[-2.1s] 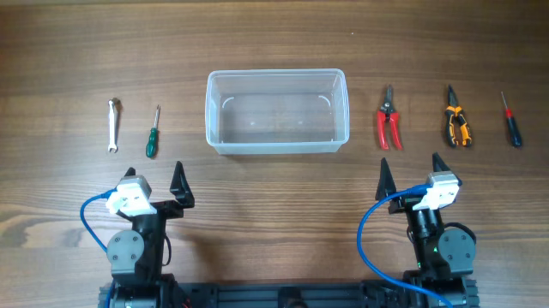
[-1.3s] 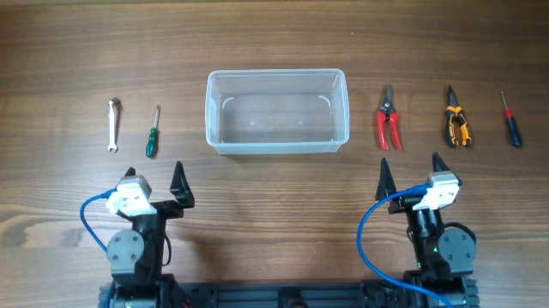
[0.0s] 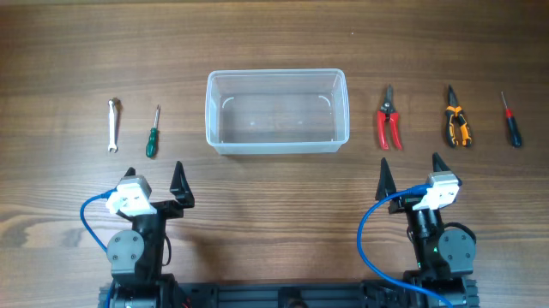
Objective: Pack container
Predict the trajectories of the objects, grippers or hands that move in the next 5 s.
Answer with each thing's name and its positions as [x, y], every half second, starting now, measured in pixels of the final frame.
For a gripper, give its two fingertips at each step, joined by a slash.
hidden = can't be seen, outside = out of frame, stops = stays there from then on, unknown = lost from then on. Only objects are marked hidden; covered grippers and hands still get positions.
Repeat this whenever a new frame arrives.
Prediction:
robot's right gripper: [384, 160]/[431, 155] [389, 156]/[423, 158] [423, 153]/[466, 166] [496, 121]/outside outside outside [532, 98]/outside [506, 115]/[547, 116] [507, 121]/[547, 122] [491, 126]/[530, 125] [486, 130]/[524, 130]

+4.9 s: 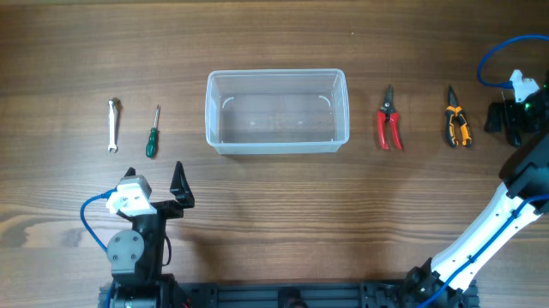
red and black screwdriver: [512, 122] [512, 122] [512, 122] [512, 122] [495, 87] [478, 52] [453, 30] [391, 59] [330, 89] [281, 112] [284, 113]
robot's right gripper: [486, 130]/[524, 130] [488, 130]/[522, 130] [500, 127]/[518, 126] [505, 127]/[516, 126] [508, 127]/[514, 126] [526, 100]/[531, 100] [417, 17]/[422, 14] [295, 81]/[298, 76] [283, 111]/[285, 107] [283, 120]/[285, 117] [285, 128]/[293, 115]

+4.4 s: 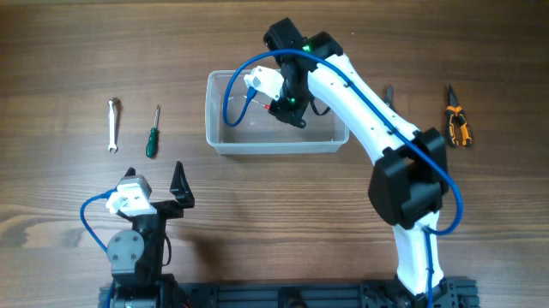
robot's right gripper: [281, 118]/[282, 114] [287, 126]/[292, 118] [280, 120]/[299, 89] [402, 22]/outside [495, 62]/outside [487, 90]/[535, 87] [461, 119]/[500, 117] [467, 120]/[506, 119] [458, 129]/[495, 128] [456, 131]/[493, 130] [454, 131]/[491, 128]

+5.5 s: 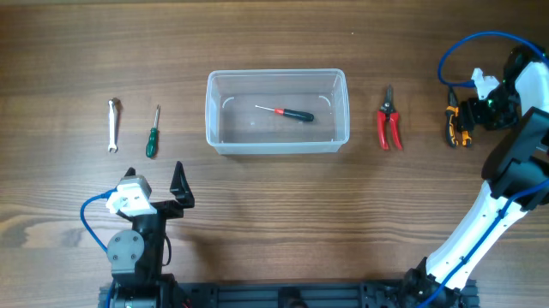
orange and black pliers: [457, 120] [462, 113] [448, 104] [372, 81] [296, 58] [270, 81] [270, 101] [272, 108] [271, 118] stops
robot's right gripper: [459, 130]/[485, 129] [470, 128]/[474, 128] [474, 111]/[478, 111] [417, 15]/[422, 12] [316, 60]/[319, 55] [287, 84]/[289, 80] [286, 104]/[287, 101] [284, 109]/[286, 106] [283, 118]/[286, 111] [281, 106]/[292, 85] [369, 70]/[410, 42]

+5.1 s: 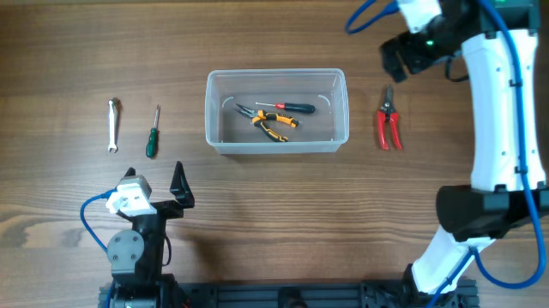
red-handled snips: [389, 120] [389, 120] [389, 120] [389, 120] [389, 120] [389, 120] [389, 120] [389, 120] [392, 119] [396, 118] [400, 114]
robot's right gripper: [386, 68]/[430, 45] [388, 106]/[426, 97] [383, 120]/[419, 113] [389, 126]/[425, 120] [386, 131]/[421, 125] [386, 129]/[421, 124] [391, 129]/[422, 125] [391, 130]/[424, 125] [393, 131]/[423, 126] [398, 126]/[420, 122] [401, 120]/[408, 118]

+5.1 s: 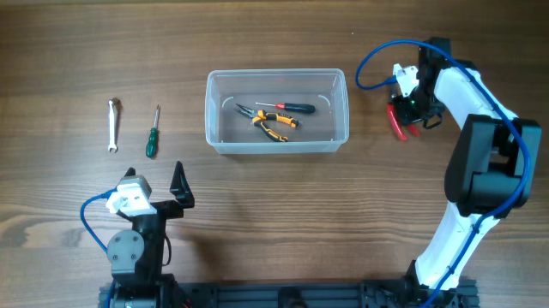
red-handled snips: [401, 113] [403, 95] [405, 66] [294, 66] [273, 97] [278, 110] [282, 120] stops
robot's right gripper: [402, 119]/[407, 118] [404, 118]/[406, 118] [406, 72]/[408, 71] [302, 71]/[304, 68] [281, 98]/[282, 95] [285, 118]/[286, 116] [281, 126]/[295, 100] [333, 33]/[377, 7] [498, 44]/outside [502, 77]/[546, 97] [491, 88]/[532, 111]

